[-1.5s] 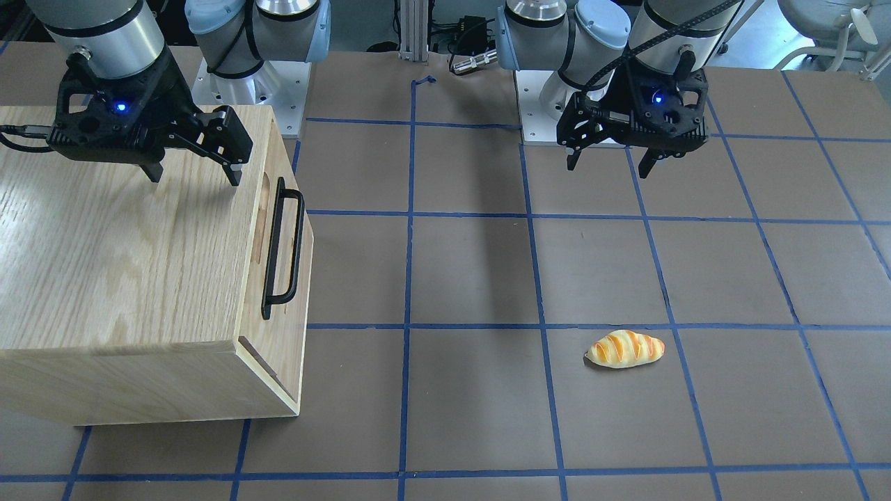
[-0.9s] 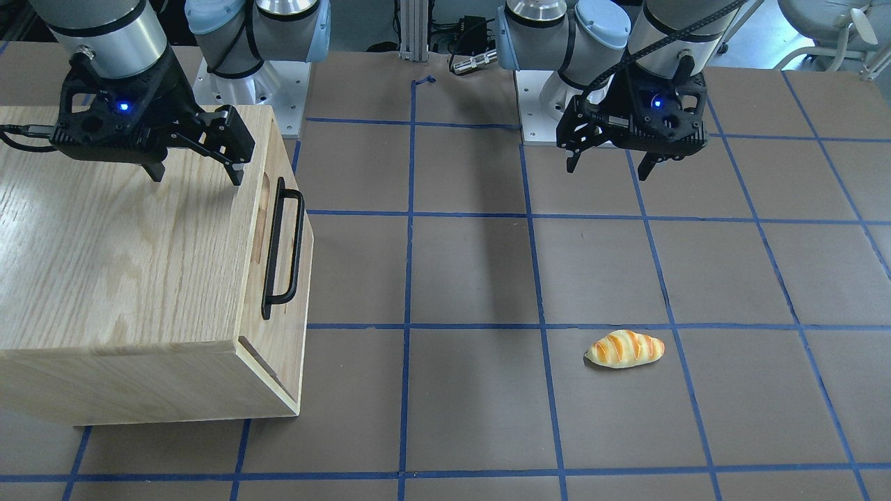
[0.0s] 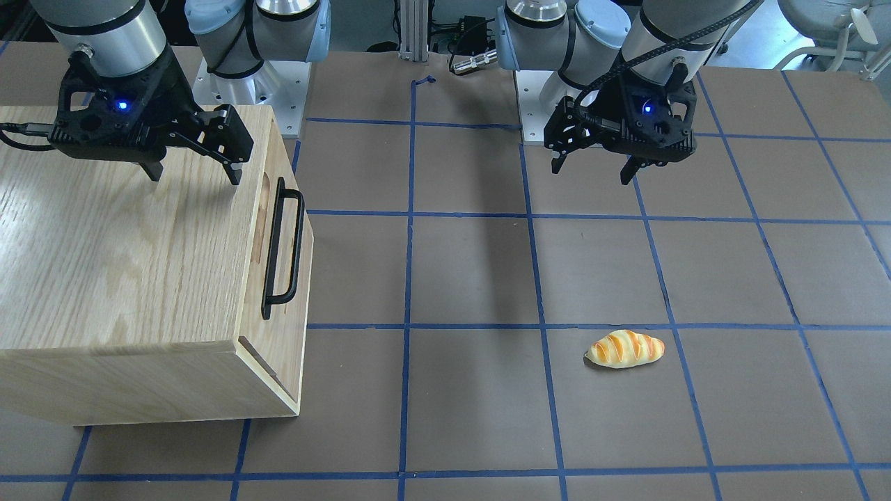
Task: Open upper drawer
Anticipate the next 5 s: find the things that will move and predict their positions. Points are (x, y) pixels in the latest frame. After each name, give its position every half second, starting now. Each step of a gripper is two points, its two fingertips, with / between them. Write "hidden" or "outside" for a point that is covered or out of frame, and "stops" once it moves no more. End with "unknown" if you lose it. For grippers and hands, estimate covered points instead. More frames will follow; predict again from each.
right gripper: (554, 173)/(624, 184) (491, 183)/(560, 196) (427, 193)/(497, 208) (364, 203)/(434, 220) (327, 211)/(397, 227) (295, 219)/(364, 234) (293, 225)/(362, 239) (292, 232)/(359, 244) (293, 238)/(360, 248) (297, 244)/(364, 253) (305, 247)/(371, 255)

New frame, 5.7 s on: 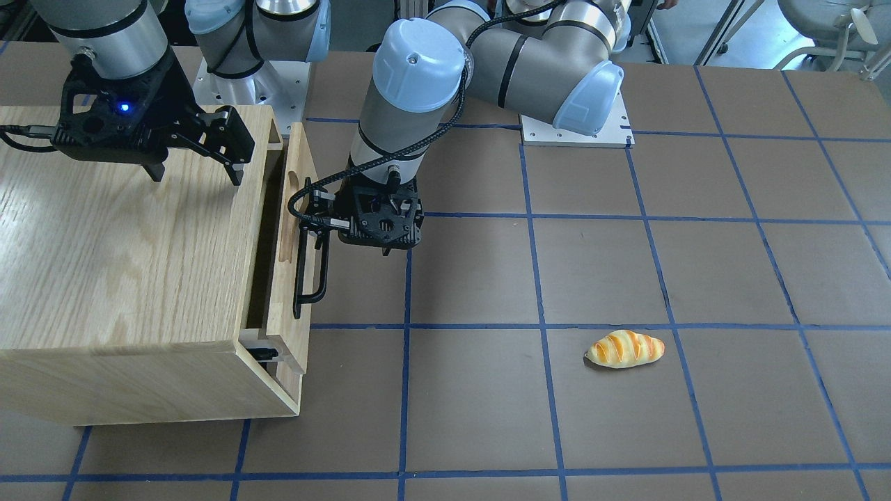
wooden upper drawer with black handle: (217, 245) (234, 245) (251, 245) (268, 245) (283, 245) (298, 245) (306, 245) (311, 245) stops
right gripper: (319, 248)/(386, 255) (336, 251)/(403, 258) (354, 254)/(420, 261) (371, 257)/(436, 264) (387, 261)/(453, 267) (403, 265)/(470, 271) (411, 260)/(478, 266) (418, 254)/(486, 260) (429, 240)/(499, 245) (464, 221)/(538, 225) (537, 212)/(612, 217)

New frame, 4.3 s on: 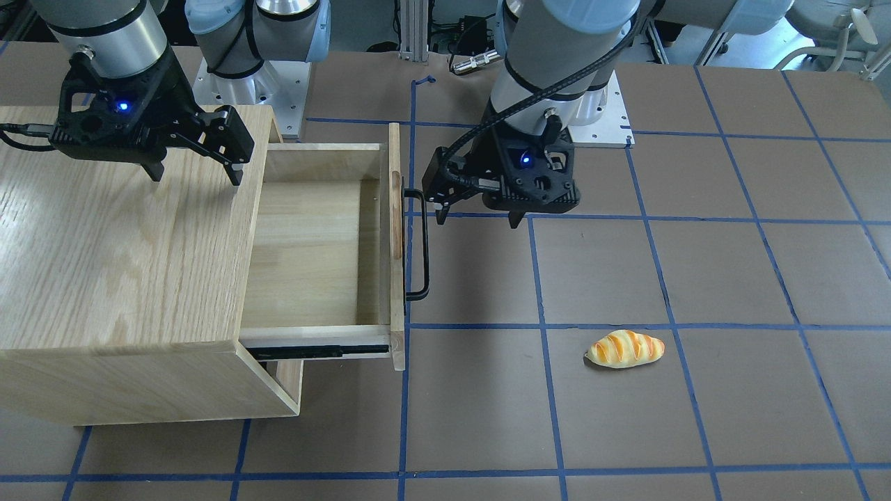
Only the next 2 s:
right gripper: (440, 224)/(514, 228) (512, 215)/(588, 220) (585, 207)/(662, 211) (633, 203)/(711, 206) (625, 210)/(702, 212)

